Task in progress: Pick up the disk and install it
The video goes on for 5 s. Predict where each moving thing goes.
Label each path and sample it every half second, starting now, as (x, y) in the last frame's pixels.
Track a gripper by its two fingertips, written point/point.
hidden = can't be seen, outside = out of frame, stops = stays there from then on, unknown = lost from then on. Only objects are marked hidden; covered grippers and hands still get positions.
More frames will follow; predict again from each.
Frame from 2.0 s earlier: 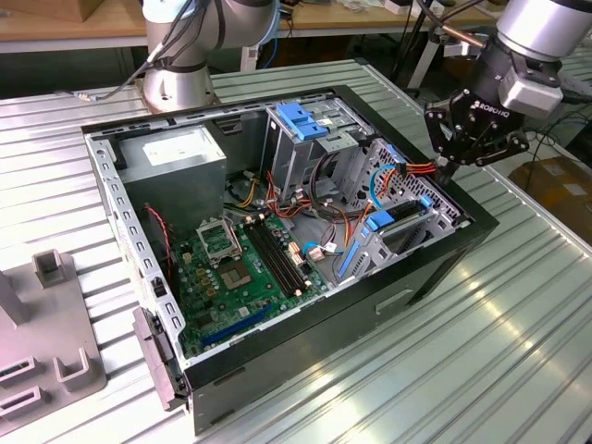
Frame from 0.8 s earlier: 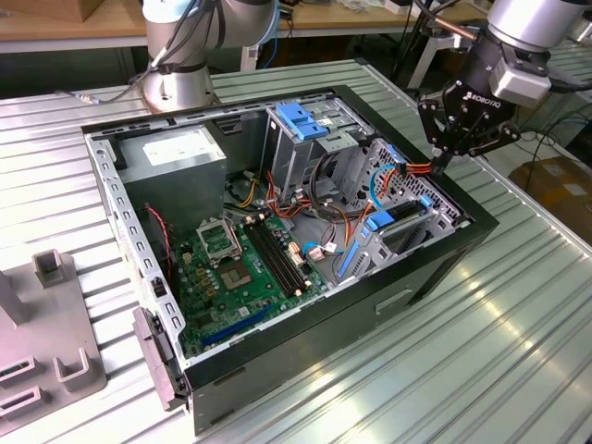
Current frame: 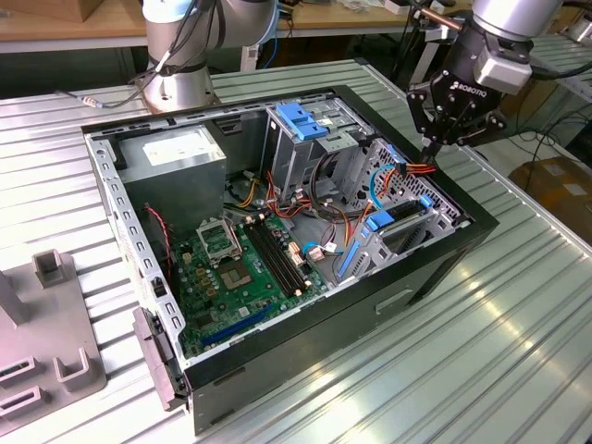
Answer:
gripper: (425, 156)/(426, 156) (424, 155)/(426, 155) (425, 155)/(426, 155) (427, 154)/(428, 154) (428, 154)/(429, 155) (429, 154)/(430, 154) (431, 153)/(432, 154) (430, 153)/(436, 154) (429, 154)/(439, 155) stops

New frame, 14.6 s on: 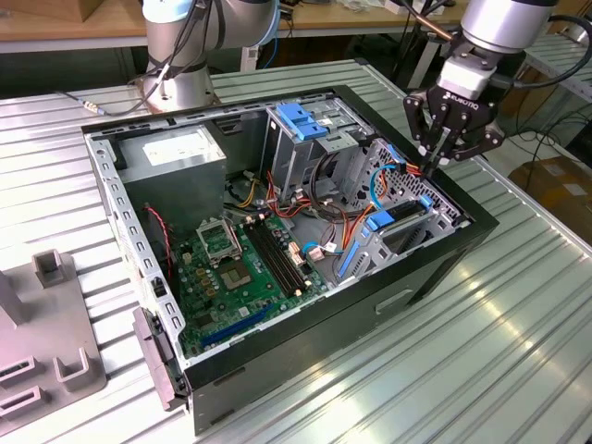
multicolored power cable with black connector: (413, 170) (413, 170) (412, 171) (412, 171) (412, 171) (412, 171) (408, 174) (406, 176) (403, 179) stops
gripper: (426, 166)/(430, 168) (426, 167)/(430, 169) (424, 168)/(428, 170) (423, 168)/(427, 171) (422, 169)/(426, 171) (422, 170)/(426, 172) (418, 172)/(422, 175) (418, 173)/(421, 176) (418, 177)/(421, 180) (415, 175)/(419, 178) (417, 180)/(421, 183)

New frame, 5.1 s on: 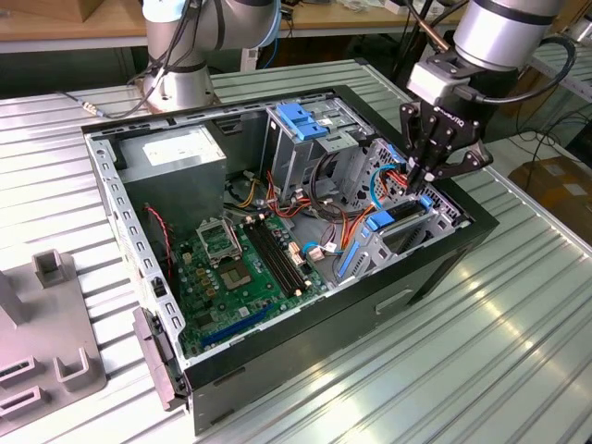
gripper: (416, 181)/(420, 184) (416, 182)/(419, 185) (415, 185)/(418, 188) (415, 188)/(419, 191) (415, 190)/(418, 193) (415, 192)/(418, 195) (415, 193)/(418, 196) (413, 194)/(416, 197) stops

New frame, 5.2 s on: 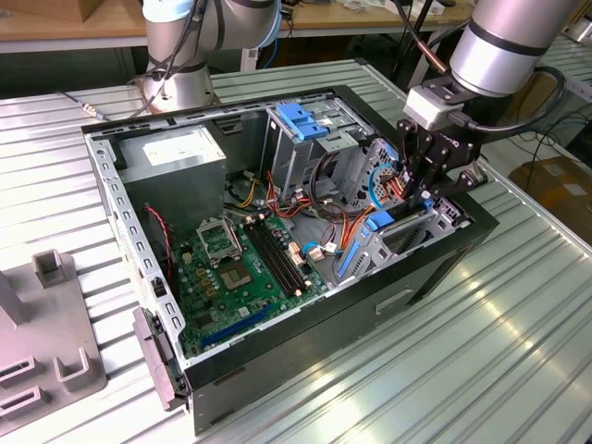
gripper: (410, 193)/(418, 200) (412, 189)/(420, 196) (416, 192)/(416, 192) (416, 192)/(416, 192) (416, 192)/(416, 192) (416, 192)/(416, 192) (412, 194)/(412, 194) (413, 190)/(414, 190) (419, 181)/(419, 181) (424, 173)/(424, 173) (424, 172)/(424, 172)

